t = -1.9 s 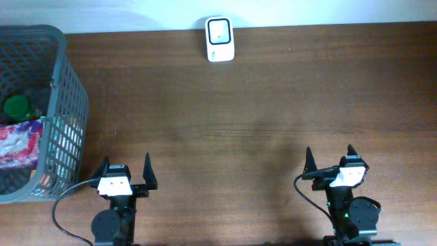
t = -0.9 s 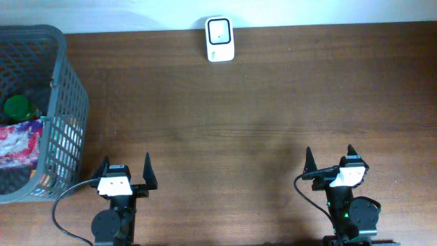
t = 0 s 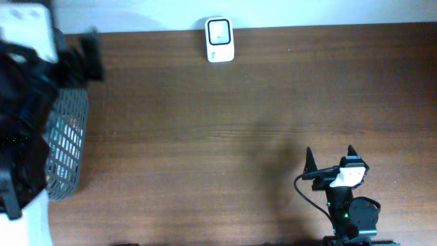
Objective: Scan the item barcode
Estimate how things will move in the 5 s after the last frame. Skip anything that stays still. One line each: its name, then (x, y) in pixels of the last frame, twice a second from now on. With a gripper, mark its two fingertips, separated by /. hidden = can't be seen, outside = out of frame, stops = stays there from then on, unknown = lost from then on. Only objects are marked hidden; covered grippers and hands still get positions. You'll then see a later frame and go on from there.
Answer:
red and purple packet: hidden hidden (18, 144) (18, 143) (18, 142) hidden hidden hidden (10, 53) (79, 78) (164, 109)
left gripper: (94, 31)/(101, 77) (53, 76)/(66, 98) (21, 114)/(39, 115) (22, 118)/(39, 117) (20, 120)/(36, 117) (20, 122)/(37, 122) (20, 123)/(37, 123) (16, 105)/(29, 107) (4, 58)/(8, 68) (73, 71)/(78, 79) (163, 98)/(171, 103)

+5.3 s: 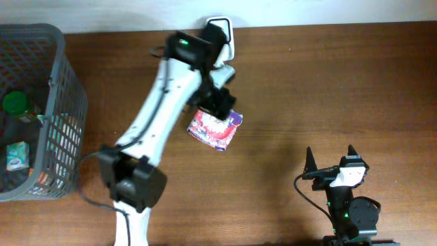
red and purple packet: (215, 127) (213, 119) (236, 96) (235, 96) (235, 95) (234, 95) (234, 95) (234, 95) (240, 98) (265, 108) (265, 108)
teal wipes packet: (49, 128) (49, 128) (49, 128) (49, 128) (49, 128) (38, 114) (11, 79) (137, 58) (208, 96) (230, 113) (230, 113)
left gripper: (217, 115)/(227, 118) (234, 126)/(242, 133) (240, 97)/(253, 98) (162, 104)/(171, 109) (84, 111)/(90, 119) (37, 115)/(41, 126) outside (149, 61)/(150, 71) (201, 75)/(201, 90) (191, 36)/(193, 60) outside

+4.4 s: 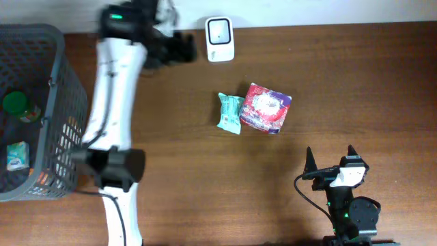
white tube with gold cap: hidden hidden hidden (3, 82) (85, 42) (200, 106) (207, 111) stops
small orange pack: (40, 177) (40, 177) (40, 177) (40, 177) hidden (40, 177) (40, 177) (40, 177) hidden hidden (2, 87)
left gripper: (191, 36)/(193, 60) outside (40, 135)/(37, 157) outside (74, 34)/(76, 45) (196, 103)/(207, 103) (208, 36)/(209, 61) outside (31, 154)/(40, 167) (31, 161)/(40, 172) (0, 79)/(1, 94)

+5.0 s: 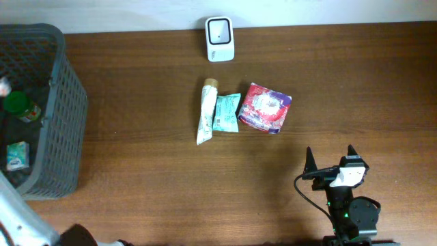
small orange pack: (2, 87) (158, 64) (177, 117) stops
small teal tissue pack: (18, 156) (18, 156) (18, 156) (18, 156) hidden hidden hidden (193, 105) stops
left gripper: (0, 79)/(1, 94) (163, 59)/(168, 83) (135, 95)/(158, 93) (3, 108)/(18, 101) (9, 137)/(25, 136) (52, 116)/(65, 124) (119, 61)/(127, 80) (89, 18)/(101, 46) (4, 77)/(27, 78) (7, 100)/(30, 91) (8, 100)/(29, 89)

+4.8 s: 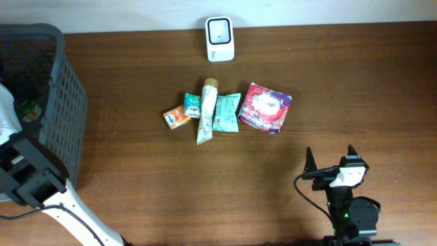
red and purple packet: (265, 108) (265, 108) (265, 108) (265, 108) (265, 108) (265, 108) (265, 108) (265, 108) (266, 109) (291, 112) (276, 111)
jar with green lid: (23, 107) (17, 92) (42, 55) (118, 43) (170, 88) stops
left gripper: (10, 104)/(31, 94) (5, 94)/(25, 81) (34, 55)/(51, 58) (111, 38)/(128, 54) (160, 77)/(183, 74) (132, 53)/(150, 71) (101, 39)/(112, 75) stops
right gripper: (309, 147)/(350, 145) (309, 147)/(350, 145) (309, 147)/(350, 145) (309, 147)/(350, 145) (309, 147)/(350, 145) (297, 164)/(335, 145) (293, 148)/(309, 118) (297, 104)/(290, 89) (281, 115)/(278, 112) (287, 113)/(293, 112) (305, 80)/(304, 78)

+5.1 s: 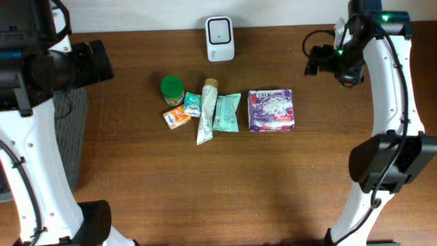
red and purple packet: (271, 110) (271, 110) (266, 53) (290, 73) (284, 101) (274, 115) (266, 114) (243, 76) (221, 28) (327, 50) (410, 87)
right gripper: (309, 72)/(306, 70) (283, 115)/(279, 113) (283, 66)/(280, 61) (297, 81)/(295, 75) (275, 106)/(274, 98) (290, 107)/(287, 101) (291, 109)/(287, 106) (255, 84)/(251, 81) (230, 43)/(228, 38) (336, 63)/(334, 57) (421, 94)/(417, 85)

